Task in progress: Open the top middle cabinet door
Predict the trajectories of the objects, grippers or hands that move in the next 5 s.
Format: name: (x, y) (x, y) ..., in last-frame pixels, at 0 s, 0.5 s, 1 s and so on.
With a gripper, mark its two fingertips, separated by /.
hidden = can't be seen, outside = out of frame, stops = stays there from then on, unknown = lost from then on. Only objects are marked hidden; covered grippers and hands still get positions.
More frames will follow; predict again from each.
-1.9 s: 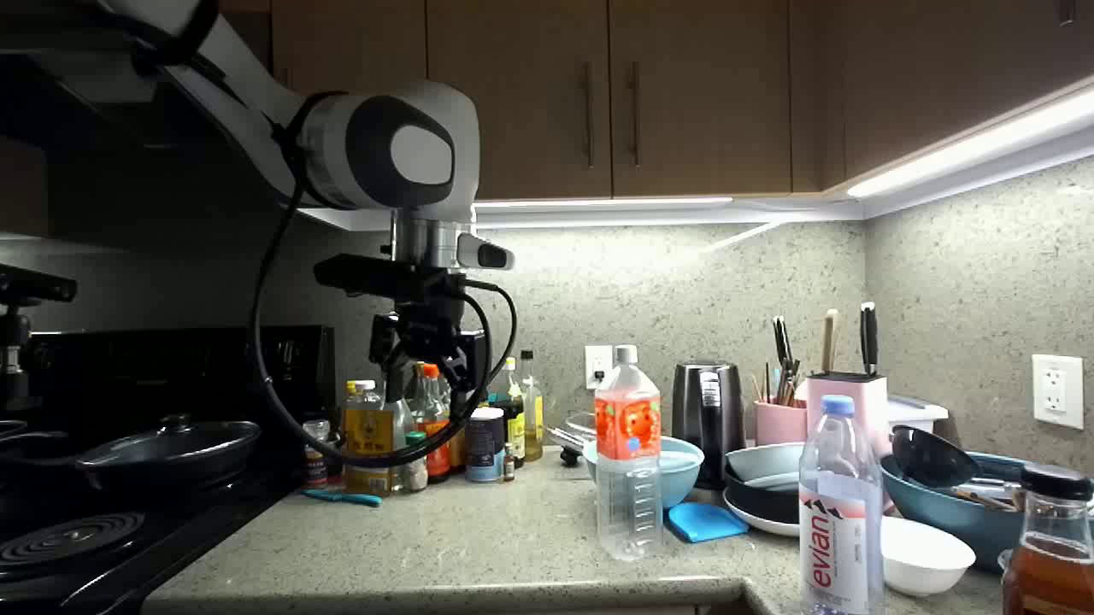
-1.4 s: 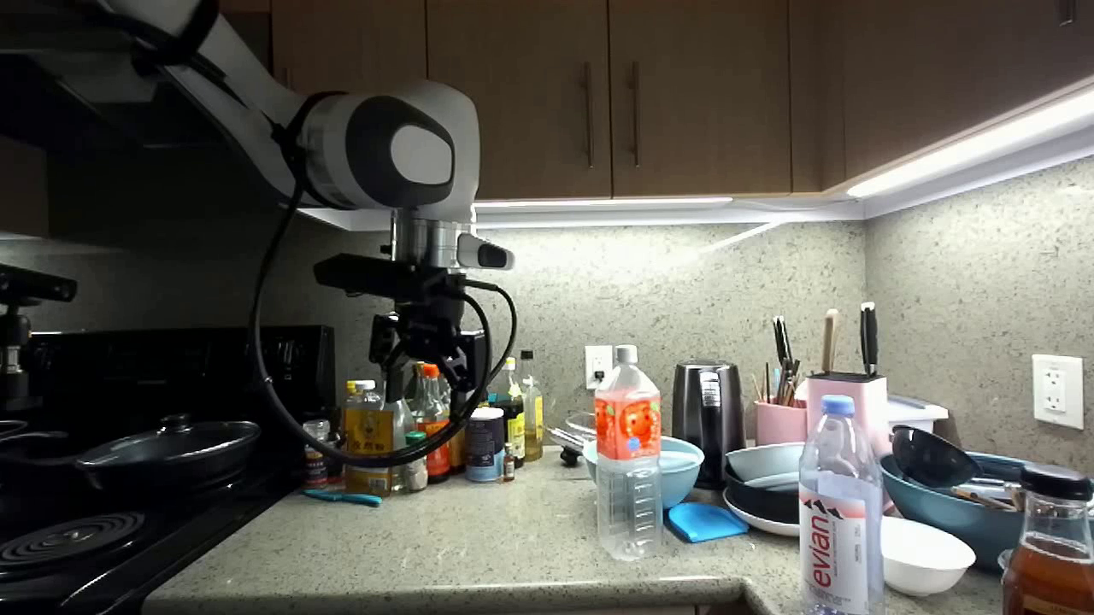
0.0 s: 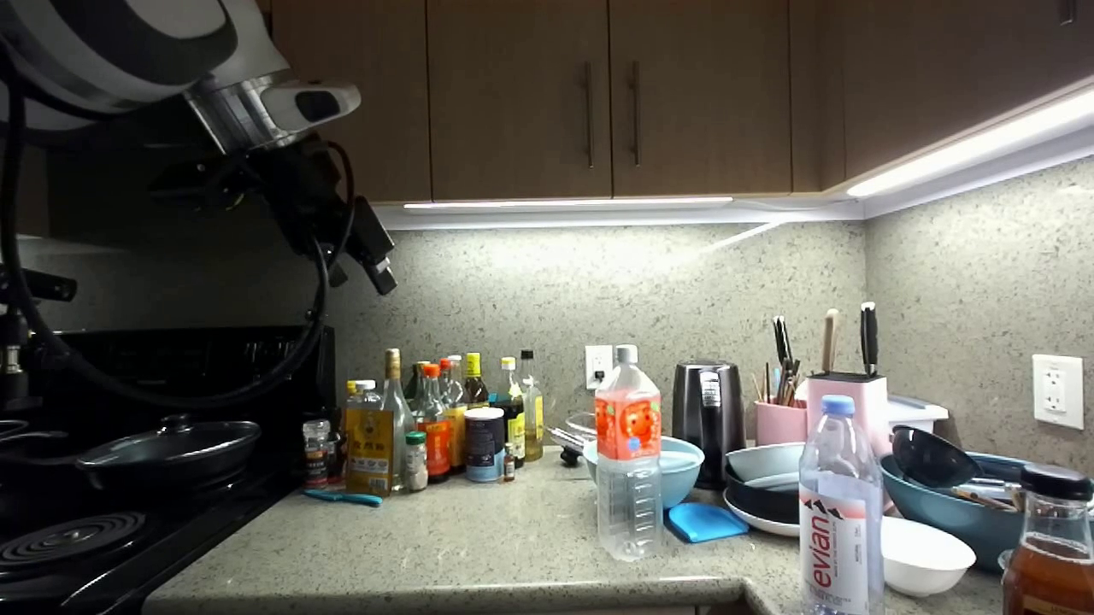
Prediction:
black robot gripper: (388, 290)/(338, 284) (441, 206)/(402, 198) (441, 149)/(407, 145) (463, 115)/(426, 116) (515, 53)/(480, 56) (523, 61)/(486, 64) (562, 48)/(522, 51) (568, 52)/(528, 55) (571, 89)/(532, 88) (571, 94)/(531, 93) (570, 104)/(531, 102)

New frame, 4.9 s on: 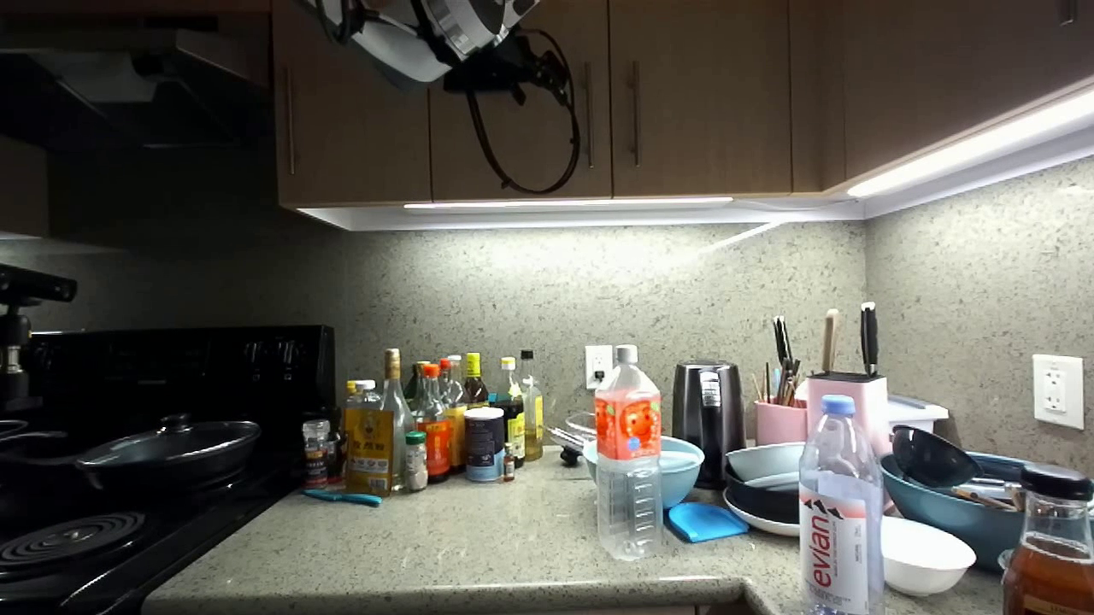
black robot gripper: (568, 101)/(528, 99) (588, 128)/(552, 125) (595, 126)/(559, 124) (609, 123)/(573, 122) (619, 117)/(583, 116) (611, 120)/(582, 119) (602, 120)/(583, 119) (596, 114)/(586, 114) (594, 105)/(584, 105) (585, 92)/(575, 92) (563, 71)/(553, 71)

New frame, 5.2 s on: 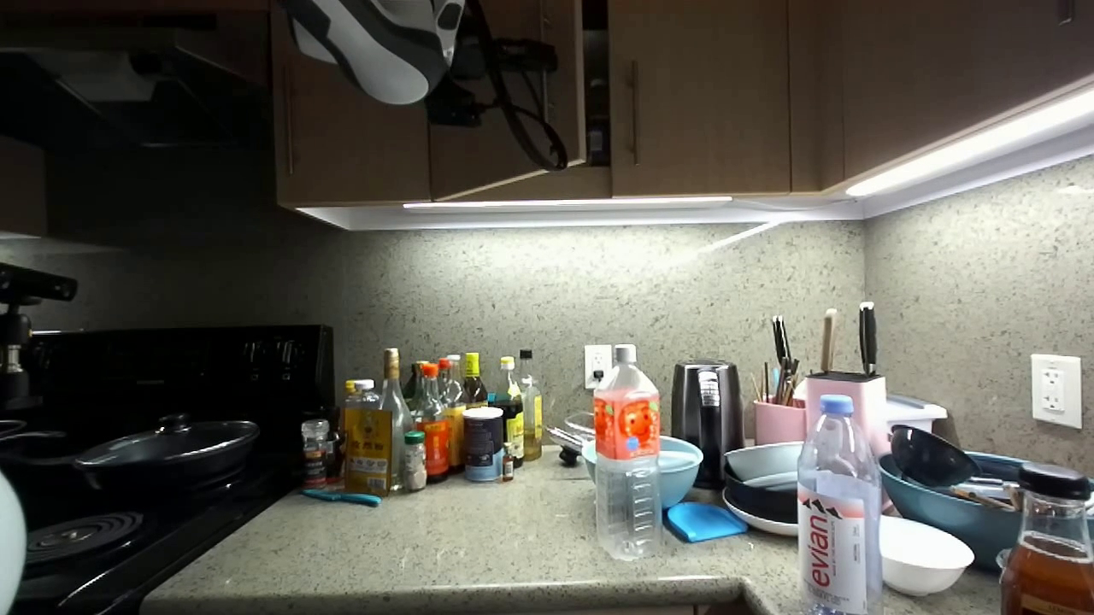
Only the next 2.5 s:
brown wooden cabinet door: (504, 89) (465, 87) (426, 85) (442, 89) stops
black robot gripper: (552, 61)/(542, 61) (472, 33)/(461, 33) (391, 5)/(380, 5) outside outside outside

